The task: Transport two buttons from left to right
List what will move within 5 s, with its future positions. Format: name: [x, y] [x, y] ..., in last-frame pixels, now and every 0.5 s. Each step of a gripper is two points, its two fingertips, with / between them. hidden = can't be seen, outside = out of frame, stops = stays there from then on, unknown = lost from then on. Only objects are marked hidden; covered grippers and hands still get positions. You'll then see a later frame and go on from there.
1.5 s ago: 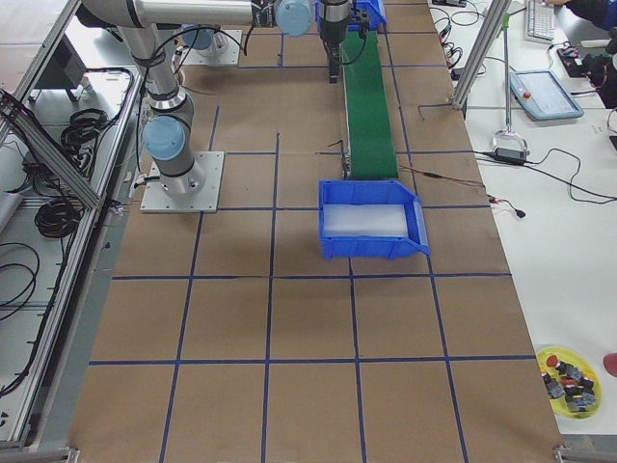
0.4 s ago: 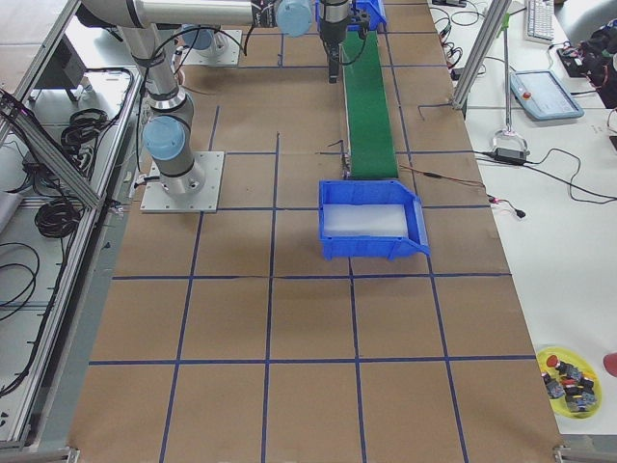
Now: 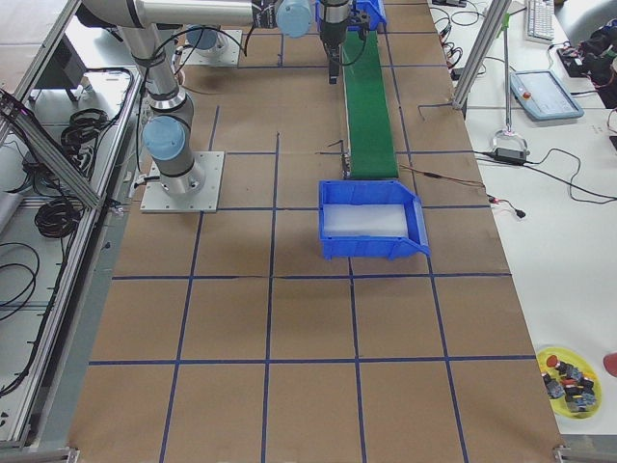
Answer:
robot's left gripper: outside outside outside outside outside/[335, 1] [333, 2]/[334, 12] [330, 7]/[331, 16] [330, 9]/[331, 16] [331, 10]/[332, 14] outside/[336, 3] outside

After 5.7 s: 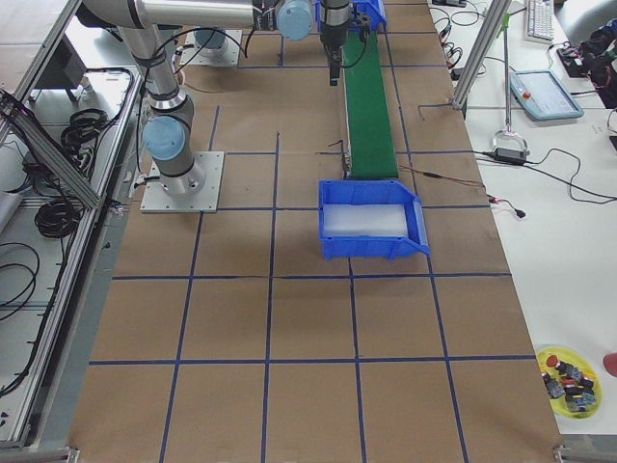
yellow-capped push button: hidden hidden hidden [360, 43] [360, 49] [361, 54] [362, 57] [363, 61] [363, 64] [363, 67] [363, 70]
robot's left gripper: outside [367, 13]/[367, 18] [361, 37]/[361, 42] [359, 41]/[359, 47] [368, 18]/[367, 30] outside/[371, 7] outside outside outside outside outside/[353, 6]

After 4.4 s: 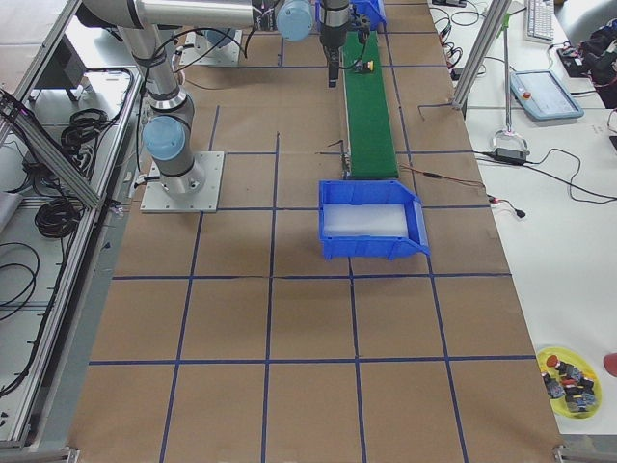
yellow-capped push button: [363, 67] [363, 70] [364, 73] [364, 76] [364, 80] [365, 84] [366, 87] [366, 91] [366, 95] [367, 99] [367, 104]
robot's left gripper: outside outside/[353, 5] outside/[353, 9] [352, 5]/[353, 15] [352, 9]/[353, 16] [353, 8]/[354, 13] outside outside outside outside/[367, 4] [365, 23]/[366, 28]
robot's right gripper: [331, 67]/[332, 86] [331, 67]/[332, 86] [331, 67]/[332, 86] [330, 67]/[331, 86] [330, 67]/[331, 86] [330, 67]/[331, 86] [330, 67]/[331, 86] [331, 68]/[332, 87] [338, 68]/[339, 87] [354, 73]/[356, 92] [361, 90]/[363, 109]

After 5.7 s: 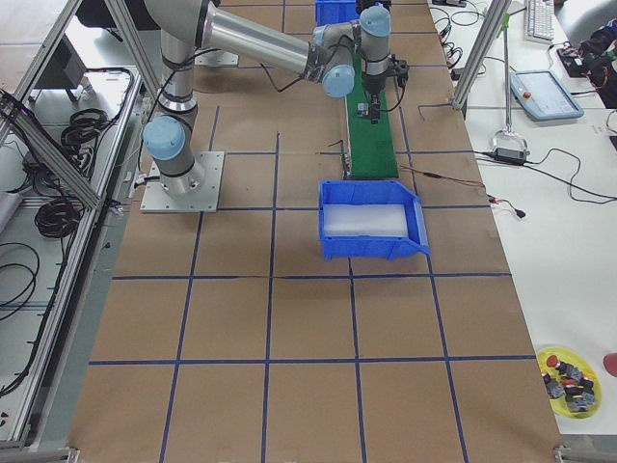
yellow-capped push button: [368, 110] [369, 114] [370, 118] [370, 123] [372, 125] [375, 126] [375, 137] [369, 163] [364, 188] [358, 202] [352, 211]
robot's left gripper: [361, 40]/[362, 46] [362, 35]/[363, 45] [367, 15]/[368, 27] outside/[362, 6] outside outside stops
robot's right gripper: [373, 103]/[374, 122] [372, 109]/[374, 128] [371, 111]/[373, 130] [373, 110]/[374, 130] [371, 119]/[372, 138] [370, 130]/[372, 140] [383, 122]/[384, 131] [389, 150]/[391, 161] [366, 186]/[368, 198] [358, 209]/[360, 221] [349, 218]/[351, 229]

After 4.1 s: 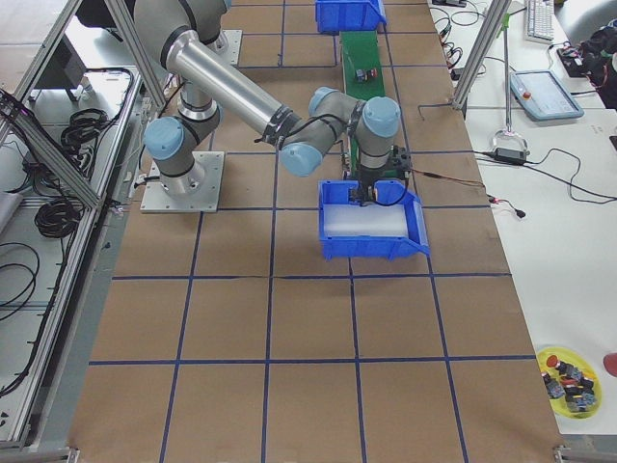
yellow-capped push button: [362, 195] [356, 204] [350, 213] [344, 222] stops
red-capped push button: [366, 75] [367, 79] [368, 83] [368, 87] [368, 91] [369, 96] [369, 100] [370, 104] [370, 109] [371, 113] [371, 117]
robot's right gripper: [362, 193]/[364, 205] [356, 213]/[358, 225] [347, 218]/[349, 230] [343, 213]/[346, 235] [349, 203]/[352, 228] [363, 172]/[367, 197] [381, 128]/[384, 150] [374, 89]/[375, 108] [364, 85]/[366, 104] [363, 97]/[365, 116] [371, 107]/[372, 126]

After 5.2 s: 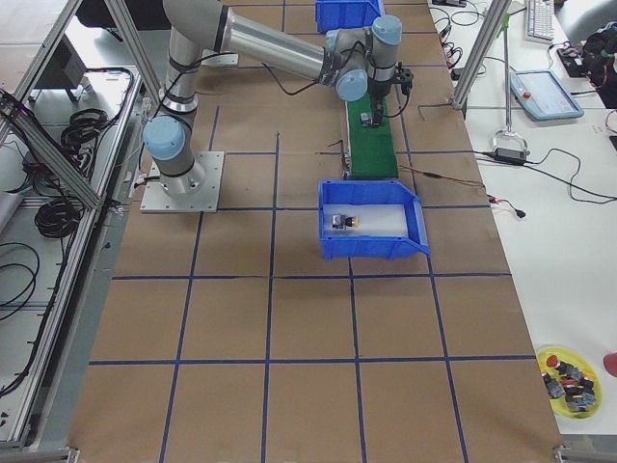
red-capped push button: [371, 119] [372, 123] [373, 127] [375, 131] [383, 144] [391, 170] [393, 194] [387, 213] [382, 220] stops
robot's right gripper: [374, 108]/[375, 127] [375, 113]/[376, 132] [371, 122]/[371, 140] [373, 129]/[373, 141] [384, 133]/[383, 141] [396, 156]/[396, 166] [394, 196]/[396, 207] [387, 210]/[388, 221] [381, 218]/[381, 228] stops

